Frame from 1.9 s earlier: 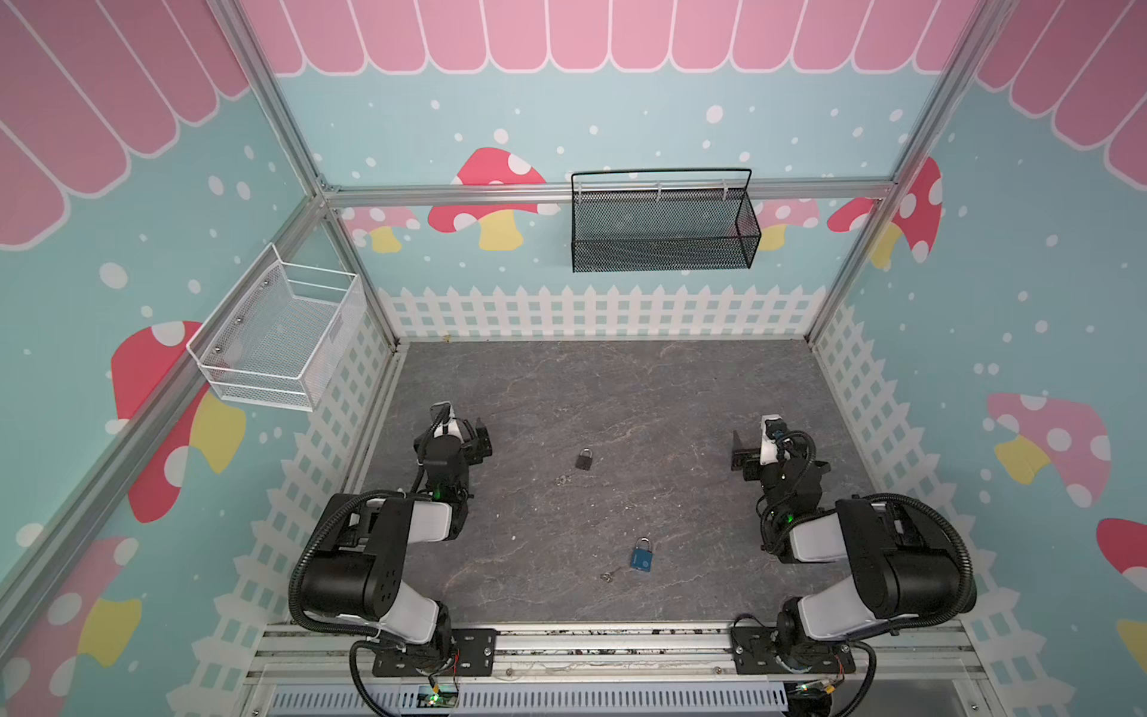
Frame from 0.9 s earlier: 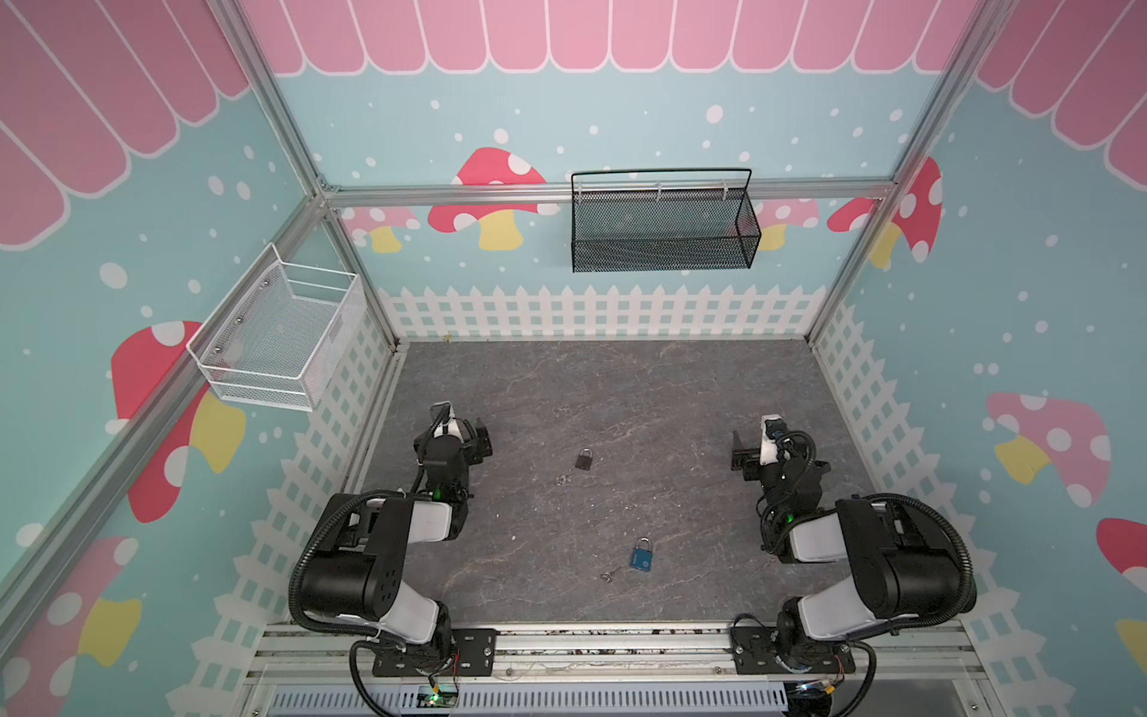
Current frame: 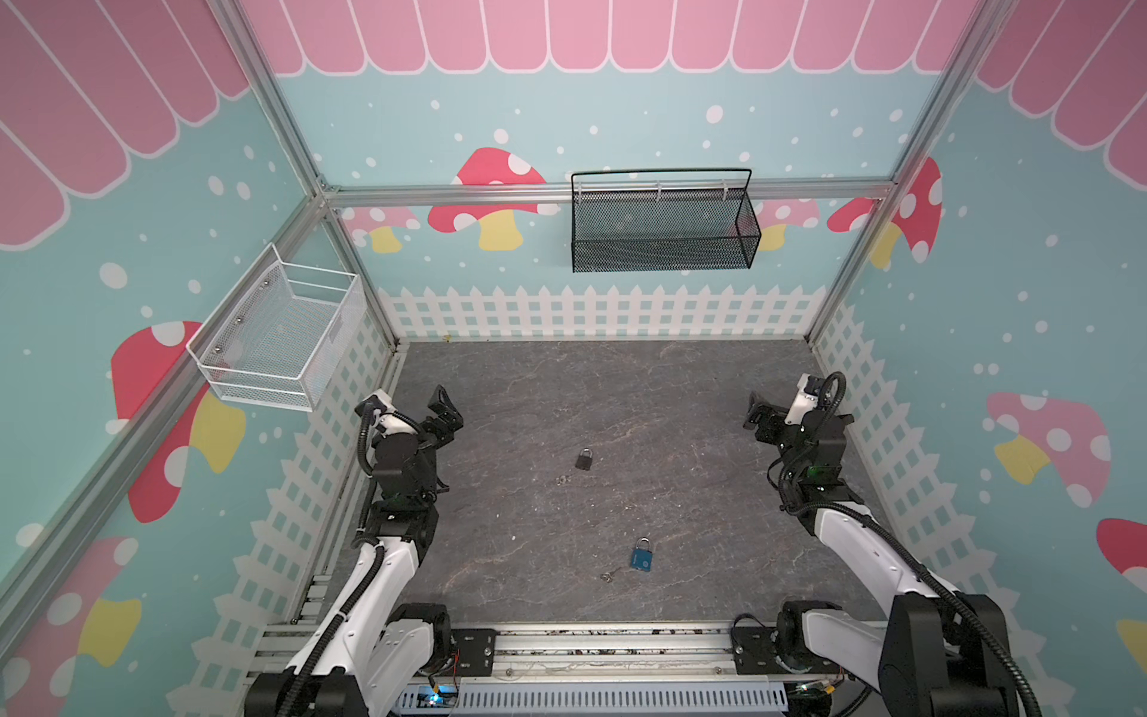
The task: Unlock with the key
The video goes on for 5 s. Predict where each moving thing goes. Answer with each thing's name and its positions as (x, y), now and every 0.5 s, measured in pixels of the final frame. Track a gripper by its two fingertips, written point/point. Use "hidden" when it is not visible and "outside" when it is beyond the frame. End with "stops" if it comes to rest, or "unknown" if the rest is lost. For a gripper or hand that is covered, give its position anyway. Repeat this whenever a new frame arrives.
robot's left gripper: (400, 412)/(441, 388) (419, 433)/(453, 406) (465, 460)/(497, 434) (482, 470)/(517, 445) (475, 470)/(510, 444) (472, 469)/(507, 442) (471, 474)/(507, 447) (482, 480)/(519, 454) (495, 477)/(531, 452) stops
robot's right gripper: (756, 393)/(796, 407) (721, 412)/(754, 431) (622, 443)/(658, 453) (572, 455)/(611, 461) (560, 465)/(600, 469) (559, 471)/(599, 472) (559, 475)/(599, 475) (572, 497)/(613, 492) (577, 508)/(611, 501) (567, 496)/(585, 493) (569, 496)/(580, 494)

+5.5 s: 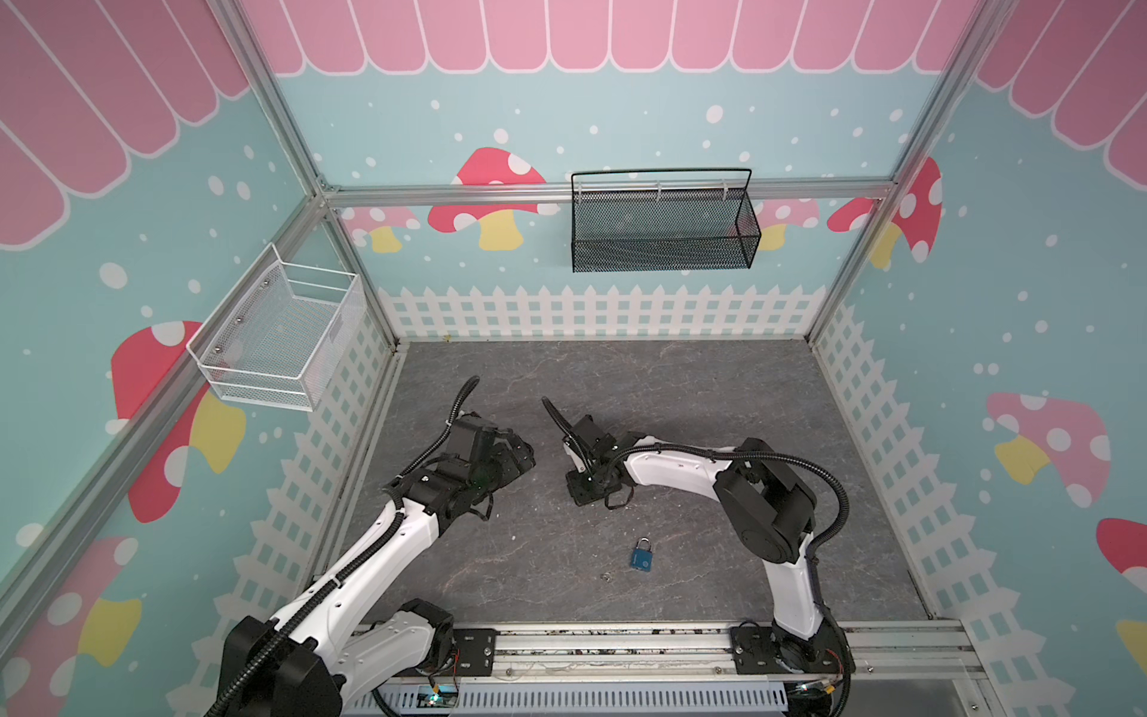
small silver key: hidden hidden hidden (581, 452) (577, 442) (573, 432) (575, 429) (575, 428) (568, 410) (561, 391) (565, 386)
robot's left gripper: (493, 475)/(530, 450) (497, 474)/(532, 447) (505, 470)/(534, 439) (546, 457)/(556, 424) (584, 445)/(579, 409) (583, 438)/(572, 406) (577, 430)/(569, 409) (575, 424)/(572, 417) (573, 421)/(573, 421) (562, 391)/(562, 391) (565, 362)/(565, 362)
robot's right gripper: (573, 496)/(577, 495) (572, 492)/(572, 492) (581, 489)/(582, 489) (583, 448)/(583, 447) (580, 423)/(580, 423) (579, 427)/(579, 427) (581, 425)/(581, 425) (580, 424)/(580, 424) (581, 422)/(581, 422) (588, 416)/(603, 413) (594, 398)/(601, 396)

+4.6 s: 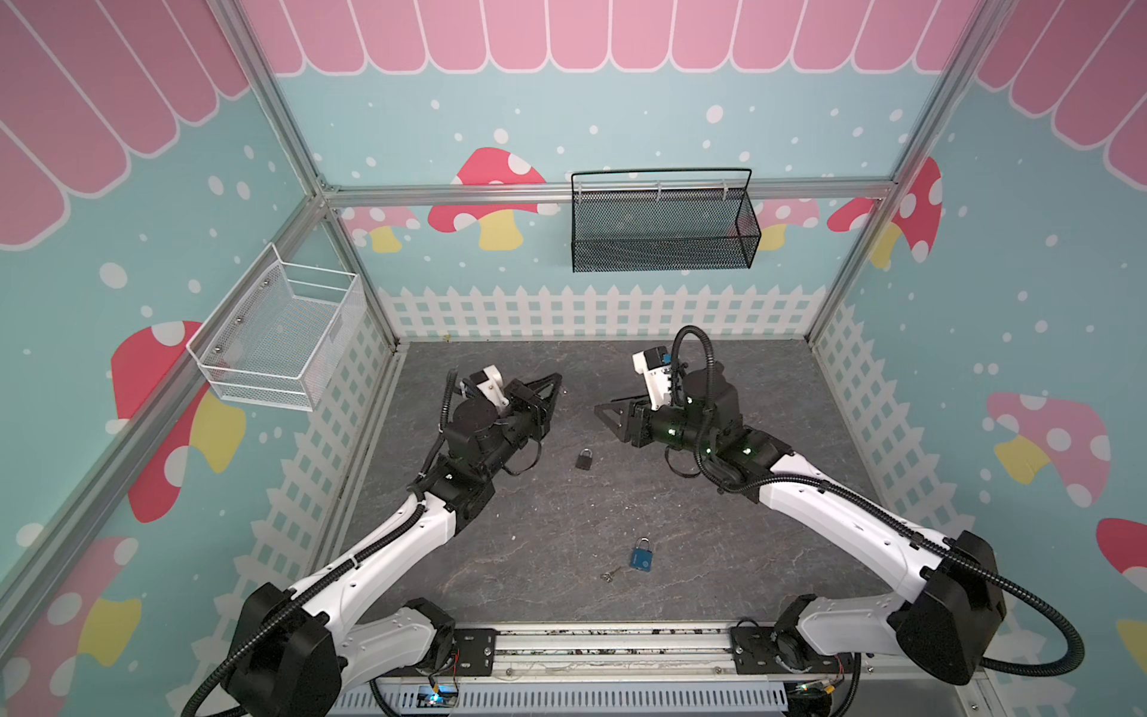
small silver key: (559, 387) (566, 385) (570, 387) (574, 386) (575, 385) (575, 385) (585, 394) (609, 442) (628, 482) (631, 486) (631, 491)
robot's left gripper: (561, 378)/(561, 378) (566, 364)/(566, 363) (571, 366)/(572, 366) (578, 364)/(578, 364) (579, 364)/(579, 364) (577, 362)/(578, 363) (552, 369)/(569, 368) (552, 414)/(576, 407) (574, 445)/(601, 447) (574, 464)/(599, 467) (576, 464)/(597, 466)
robot's right gripper: (595, 410)/(609, 408) (594, 395)/(600, 391) (582, 388)/(584, 386) (574, 390)/(574, 389) (574, 389)/(574, 388) (574, 387)/(574, 387) (589, 396)/(589, 396) (613, 459)/(613, 459) (634, 488)/(634, 488) stops

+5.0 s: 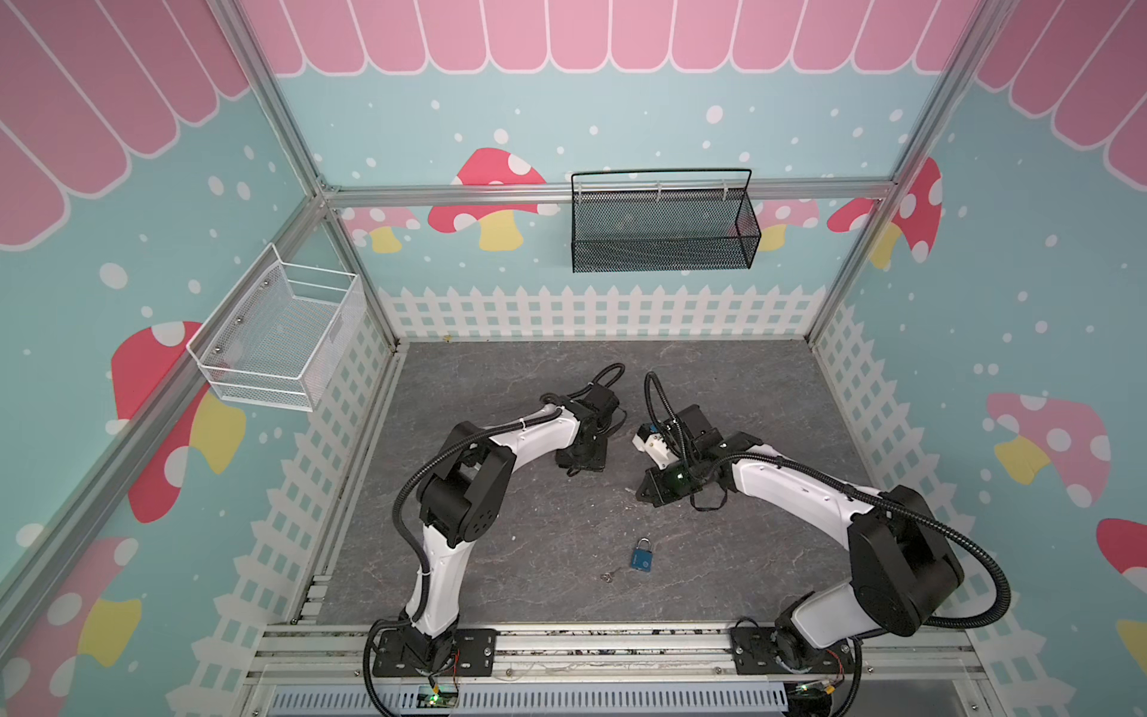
small silver key: (631, 491) (631, 491) (629, 485) (626, 480) (610, 482) (590, 491) (570, 500) (565, 497) stops
robot's left gripper: (576, 464)/(597, 466) (584, 462)/(600, 465) (586, 463)/(596, 464) (548, 462)/(558, 456) (541, 496)/(548, 486) (543, 499)/(550, 489) (548, 493)/(553, 482) stops
robot's right gripper: (636, 496)/(637, 496) (636, 497)/(636, 497) (634, 492)/(634, 492) (636, 483)/(636, 483) (610, 493)/(610, 493) (586, 502)/(587, 502) (573, 507)/(574, 507) (566, 502)/(567, 502) stops

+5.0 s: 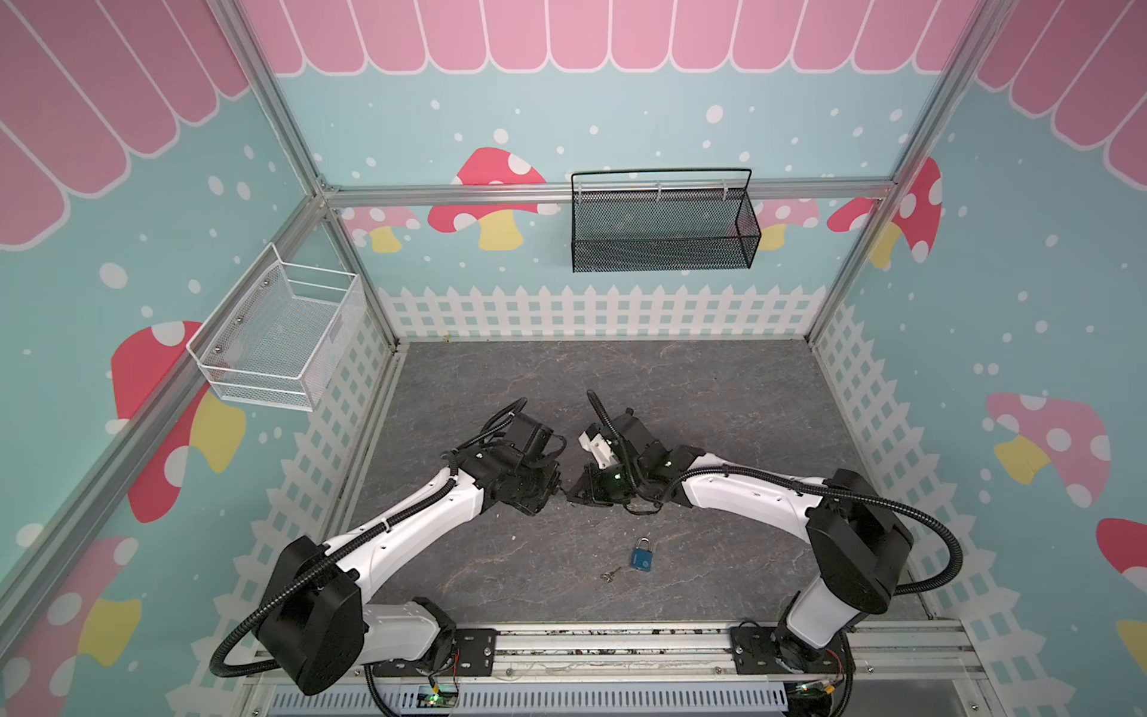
small silver key: (563, 493) (564, 492) (565, 491) (568, 490) (569, 487) (572, 481) (570, 475) (567, 471) (565, 469) stops
robot's left gripper: (551, 490)/(556, 479) (550, 487)/(555, 476) (555, 487)/(560, 475) (556, 485)/(561, 473) (555, 491)/(560, 480) (557, 482)/(561, 470) (552, 473)/(554, 460) (551, 471)/(553, 459) (552, 469)/(554, 457) (551, 466)/(553, 454) (552, 457)/(554, 445)
robot's right gripper: (567, 497)/(567, 498) (565, 493)/(565, 493) (568, 491)/(569, 492) (570, 489)/(570, 489) (571, 489)/(571, 489) (573, 482)/(573, 483) (576, 479)/(576, 479) (569, 472)/(569, 472) (567, 470)/(568, 470) (565, 468)/(565, 468) (566, 458)/(566, 458)

